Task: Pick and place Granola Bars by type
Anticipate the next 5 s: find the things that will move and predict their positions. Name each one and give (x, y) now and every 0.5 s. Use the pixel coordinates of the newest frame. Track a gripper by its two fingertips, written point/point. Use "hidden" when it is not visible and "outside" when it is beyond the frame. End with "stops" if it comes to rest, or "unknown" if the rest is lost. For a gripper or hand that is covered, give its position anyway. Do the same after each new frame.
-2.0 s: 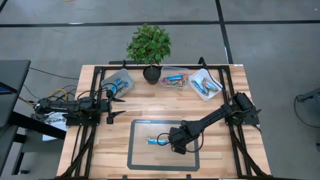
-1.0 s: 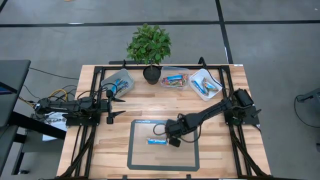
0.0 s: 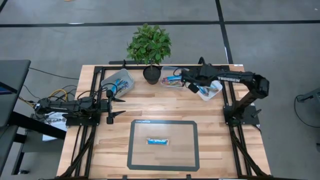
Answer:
blue granola bar: (158, 141) (158, 141) (158, 141) (158, 141) (158, 141) (158, 141) (158, 141) (158, 141) (160, 120) hidden hidden
robot's right gripper: (202, 77)/(203, 76) (202, 83)/(204, 82) (195, 86)/(200, 80) (176, 111)/(178, 103) (169, 132)/(168, 123) (161, 146)/(160, 137) (161, 145)/(160, 137) (160, 141)/(160, 139) (160, 122)/(160, 120) (185, 90)/(186, 88) (204, 75)/(206, 73)

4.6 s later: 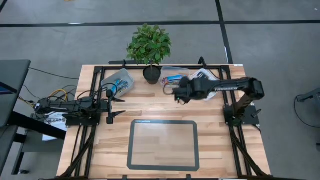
robot's right gripper: (191, 85)/(193, 83) (205, 76)/(207, 75) (206, 83)/(208, 82) (201, 84)/(207, 79) (186, 111)/(186, 103) (191, 117)/(190, 108) (195, 119)/(193, 110) (198, 119)/(196, 110) (198, 117)/(196, 108) stops

